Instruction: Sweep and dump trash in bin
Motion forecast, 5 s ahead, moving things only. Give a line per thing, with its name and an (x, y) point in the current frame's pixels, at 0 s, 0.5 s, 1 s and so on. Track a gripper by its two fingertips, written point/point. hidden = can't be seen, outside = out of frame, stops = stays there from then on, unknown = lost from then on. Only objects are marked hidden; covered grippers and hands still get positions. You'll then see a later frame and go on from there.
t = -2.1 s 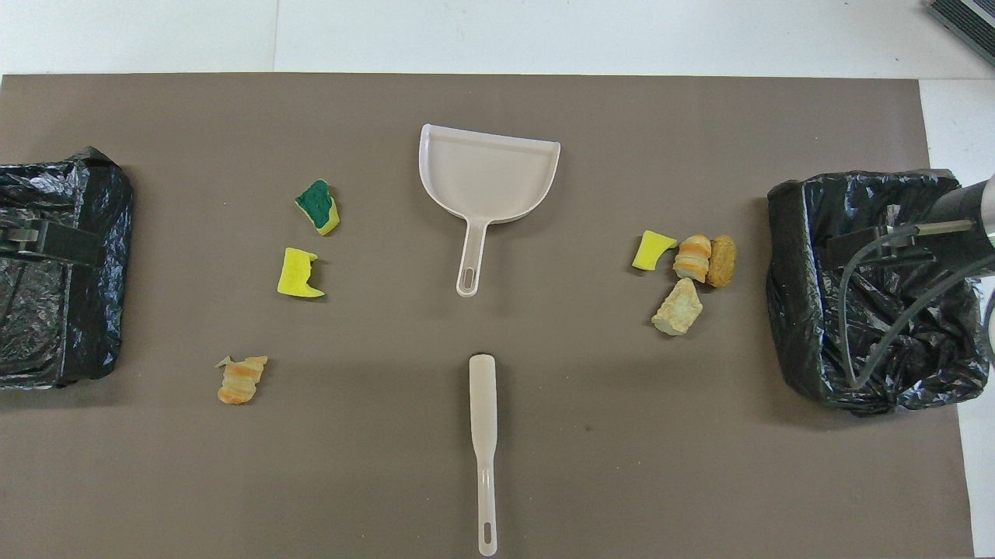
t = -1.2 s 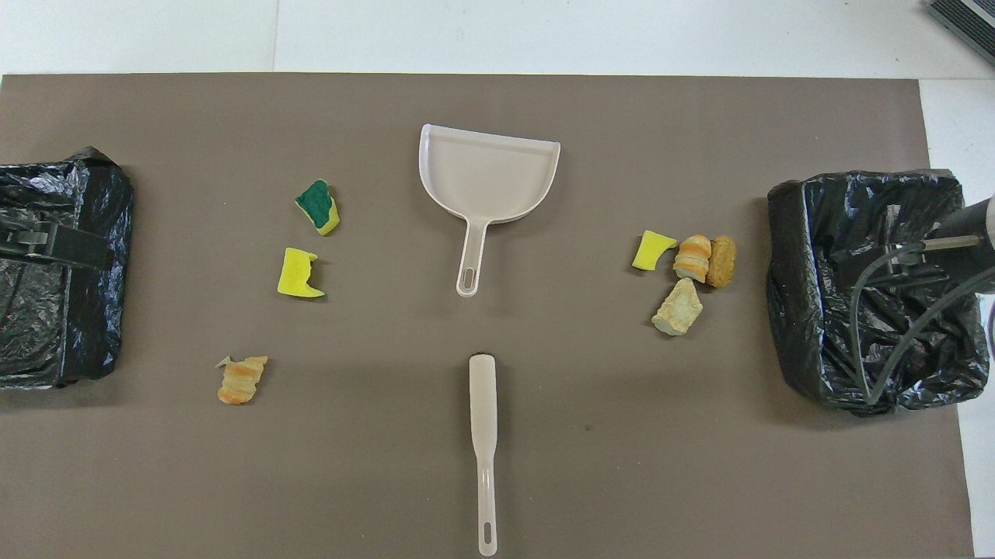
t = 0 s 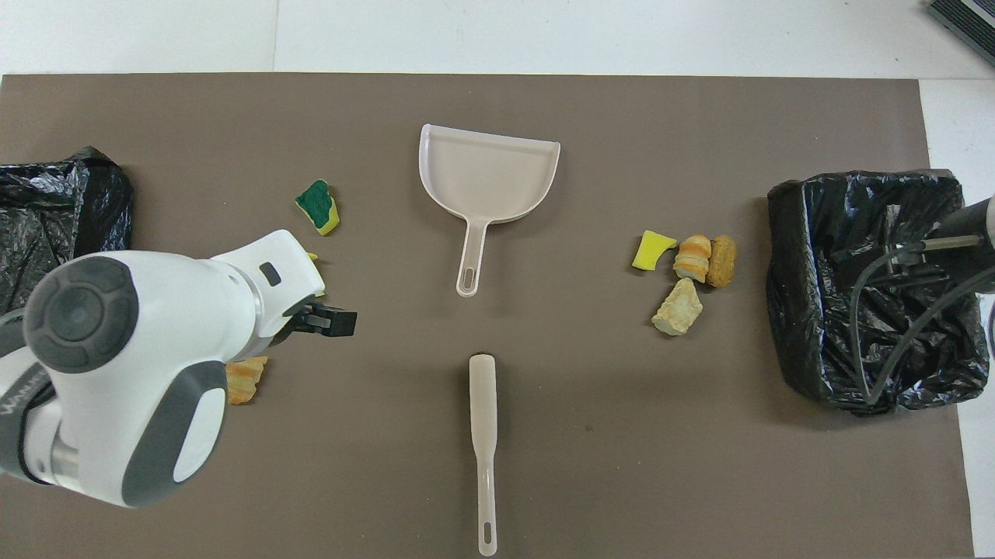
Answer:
beige hand brush: (483, 449) (483, 449) (483, 449) (483, 449) (483, 449) (483, 449) (484, 449) (450, 428) (373, 384) (234, 294) (216, 251)
robot's left gripper: (341, 315)/(274, 302) (417, 366)/(355, 356) (483, 439)/(423, 428) (510, 489)/(451, 478) (510, 492)/(464, 485) (506, 492)/(465, 487) (493, 490)/(476, 488) (455, 461)/(438, 462) (346, 392)/(327, 396) (218, 323)/(200, 325) (183, 273)/(165, 270)
robot's right gripper: (921, 276)/(842, 281) (921, 276)/(842, 281) (921, 276)/(842, 281) (921, 276)/(842, 281) (921, 276)/(842, 281) (921, 281)/(842, 285) (793, 265)/(714, 270) (652, 263)/(584, 256) (563, 241)/(499, 225) (513, 267)/(455, 253) (497, 265)/(447, 253)

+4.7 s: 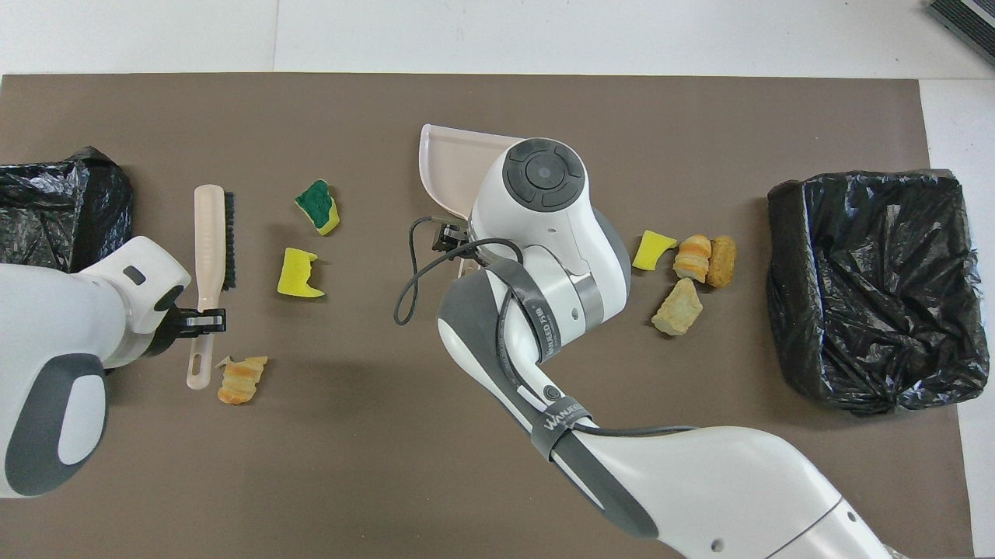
beige dustpan: (487, 189) (487, 189) (487, 189) (487, 202) (498, 239) (486, 278) (479, 299) (475, 300) (467, 304) (463, 325) (453, 355)
beige hand brush: (210, 278) (218, 238) (228, 225) (245, 196) (274, 183) (277, 222) (277, 272) (241, 306) (170, 311) (133, 343) (174, 396)
green and yellow sponge piece: (317, 206) (317, 206) (317, 206) (320, 210) (322, 211) (324, 251) (326, 302) (328, 335) stops
notched yellow sponge piece: (298, 273) (298, 273) (298, 273) (298, 273) (298, 273) (297, 293) (292, 334) (288, 370) stops
robot's left gripper: (196, 309)/(178, 310) (196, 263)/(179, 260) (207, 267)/(194, 256) (192, 234)/(181, 221) (241, 204)/(234, 190) (231, 243)/(229, 228) (227, 317)/(225, 302) (182, 330)/(172, 315) (146, 349)/(128, 343) (122, 393)/(101, 396) (188, 462)/(169, 467)
robot's right gripper: (505, 269)/(449, 256) (496, 261)/(447, 250) (481, 257)/(462, 253) (491, 257)/(471, 256) (556, 312)/(538, 322) (565, 330)/(553, 346) (559, 339)/(548, 355) (556, 337)/(545, 353) (551, 333)/(541, 349) (547, 342)/(544, 362) (530, 352)/(529, 372)

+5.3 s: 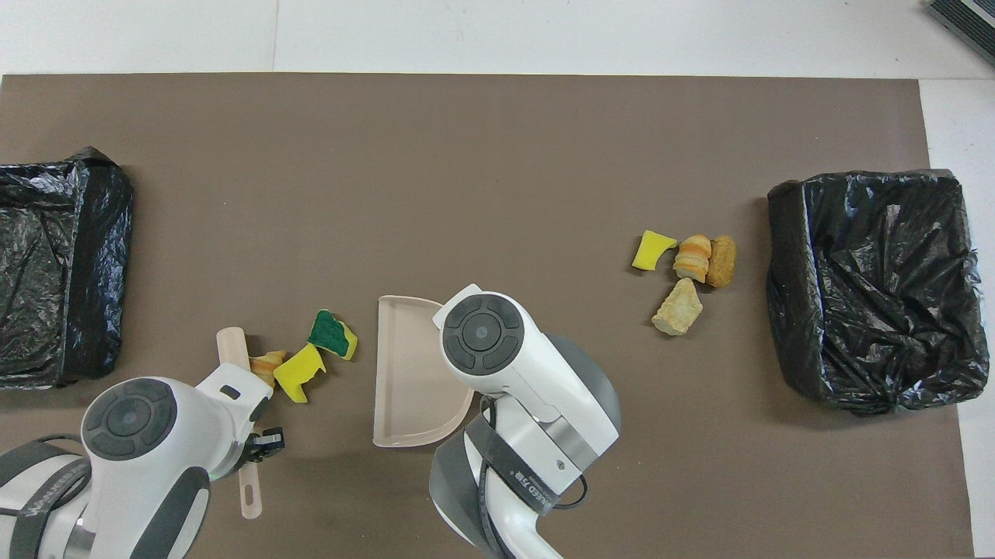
beige dustpan: (435, 371) (435, 371) (435, 371) (435, 371) (435, 367) (458, 308) (493, 263) (580, 237) (587, 234) (641, 236) (817, 254)
beige hand brush: (241, 418) (316, 395) (352, 397) (388, 400) (355, 380) (307, 343) (303, 341) (381, 376) (415, 404) (450, 444) (452, 448)
green and yellow sponge piece: (333, 334) (371, 312) (405, 323) (438, 333) (440, 331) (478, 281) (516, 237) (601, 209) (608, 207) (658, 207) (821, 218)
notched yellow sponge piece: (298, 373) (369, 350) (408, 364) (446, 380) (446, 379) (476, 326) (511, 285) (599, 258) (605, 255) (659, 255) (832, 268)
torn croissant piece: (266, 368) (341, 351) (382, 358) (422, 365) (422, 362) (453, 302) (488, 258) (571, 233) (579, 230) (629, 232) (791, 252)
robot's left gripper: (254, 453)/(236, 458) (328, 431)/(312, 434) (385, 434)/(369, 434) (389, 432)/(372, 432) (345, 396)/(327, 399) (320, 378)/(302, 382) (323, 382)/(305, 385) (422, 432)/(404, 435) (462, 479)/(446, 482) (462, 481)/(446, 484) (471, 447)/(416, 457)
robot's right gripper: (517, 363)/(516, 383) (515, 361)/(514, 381) (516, 361)/(514, 381) (515, 360)/(514, 380) (517, 359)/(515, 379) (544, 330)/(538, 349) (609, 276)/(602, 295) (685, 252)/(680, 271) (693, 246)/(687, 266) (808, 226)/(807, 246) (980, 236)/(983, 259)

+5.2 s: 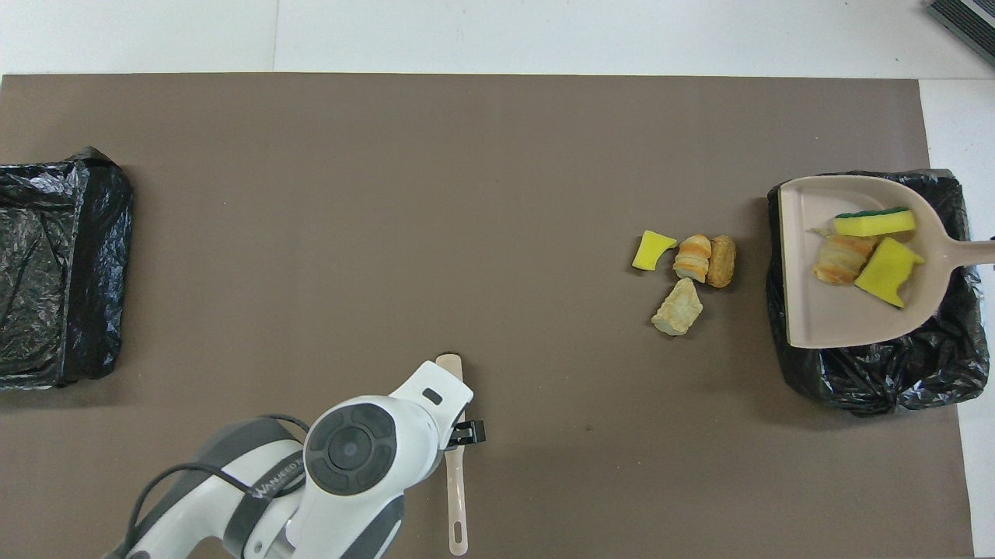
beige dustpan: (874, 259) (936, 282) (975, 297) (969, 300) (976, 307) (965, 297) (860, 252) (763, 226) (614, 222) (505, 222) (477, 228)
green and yellow sponge piece: (874, 222) (930, 245) (958, 259) (903, 264) (844, 276) (844, 276) (844, 276) hidden (844, 276) stops
notched yellow sponge piece: (888, 272) (943, 293) (970, 306) (939, 309) (909, 320) (891, 321) (888, 321) hidden (888, 321) stops
torn croissant piece: (843, 258) (899, 281) (901, 301) (837, 311) (830, 317) (830, 317) (830, 317) hidden (830, 317) stops
robot's left gripper: (452, 418)/(390, 427) (358, 333)/(297, 341) (298, 263)/(233, 265) (192, 244)/(115, 245) (127, 266)/(45, 264) (125, 267)/(42, 263) (123, 267)/(39, 262) (129, 267)/(45, 262) (114, 266)/(31, 262) stops
robot's right gripper: outside outside outside outside outside outside (930, 281)/(910, 299) (752, 292)/(729, 296) (585, 281)/(563, 280) (501, 299)/(481, 298) (483, 295)/(464, 294)

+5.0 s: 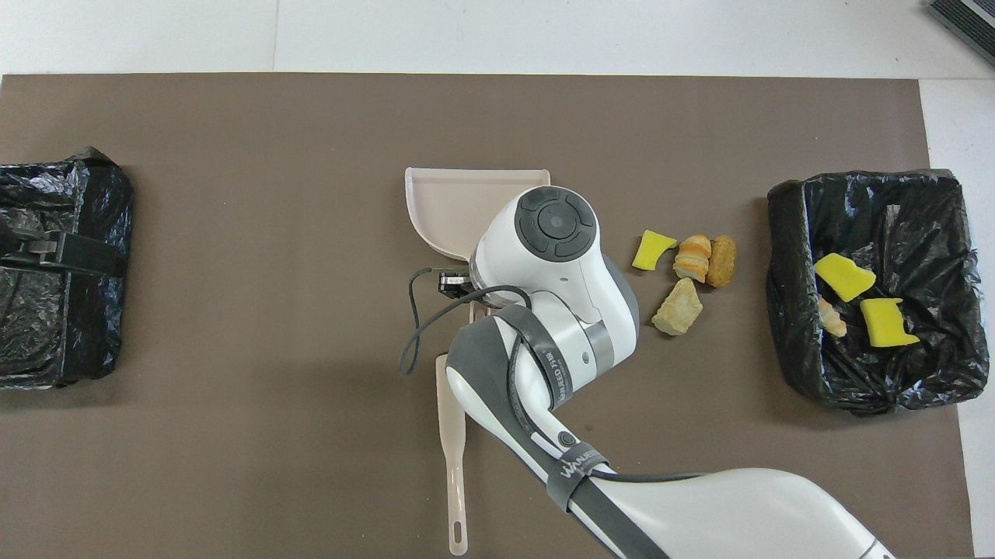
beige hand brush: (452, 449) (452, 449) (452, 449) (452, 449) (452, 449) (452, 449) (452, 449) (452, 449) (452, 449) (465, 435) (523, 414)
robot's right gripper: (483, 295)/(464, 294) (477, 290)/(459, 289) (477, 289)/(455, 288) (498, 288)/(443, 285) (532, 313)/(472, 311) (526, 330)/(466, 327) (497, 442)/(436, 443) (493, 504)/(437, 508) (475, 503)/(451, 505) (468, 495)/(450, 496) (531, 478)/(512, 476)

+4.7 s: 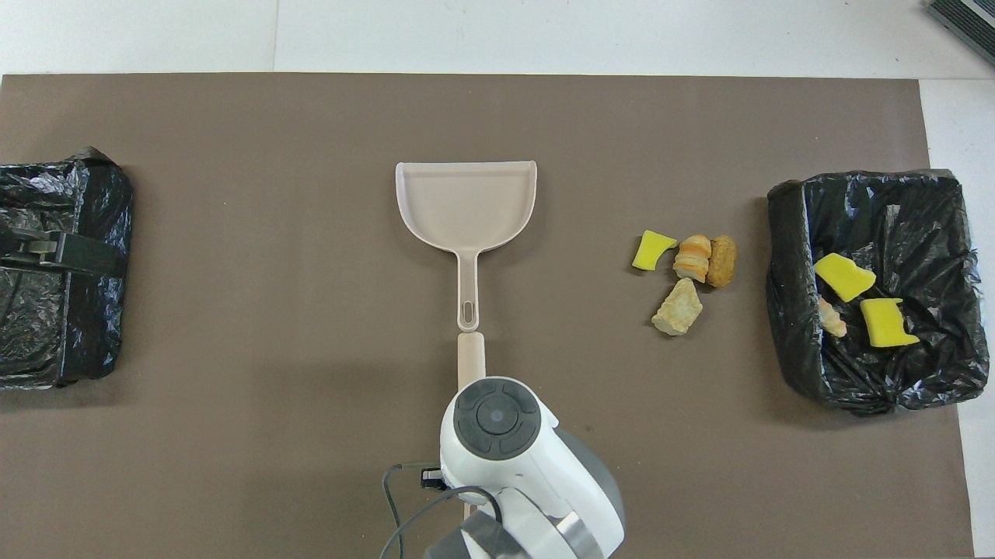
beige dustpan: (466, 219) (469, 213) (470, 213) (470, 213) (470, 213) (470, 213) (470, 213) (470, 213) (461, 215) (438, 230) (428, 259)
beige hand brush: (471, 429) (546, 407) hidden hidden hidden hidden hidden hidden hidden hidden hidden
striped croissant piece: (692, 258) (692, 258) hidden hidden (692, 258) (691, 257) (688, 256) (682, 255) (678, 252) (665, 245) (665, 245)
robot's left gripper: (114, 266)/(31, 262) (152, 269)/(69, 261) (317, 258)/(243, 249) (444, 252)/(383, 246) (504, 272)/(447, 271) (503, 263)/(453, 264) (502, 278)/(457, 279) (488, 283)/(468, 284) (461, 285)/(441, 282) (380, 294)/(364, 280) (344, 292)/(338, 272)
robot's right gripper: (481, 488)/(463, 489) (547, 469)/(529, 467) (643, 428)/(623, 425) (741, 396)/(720, 394) (757, 390)/(737, 388) (745, 389)/(727, 386) (735, 388)/(717, 385) (727, 390)/(709, 387) (726, 389)/(708, 387) (722, 387)/(704, 384) (715, 383)/(697, 380)

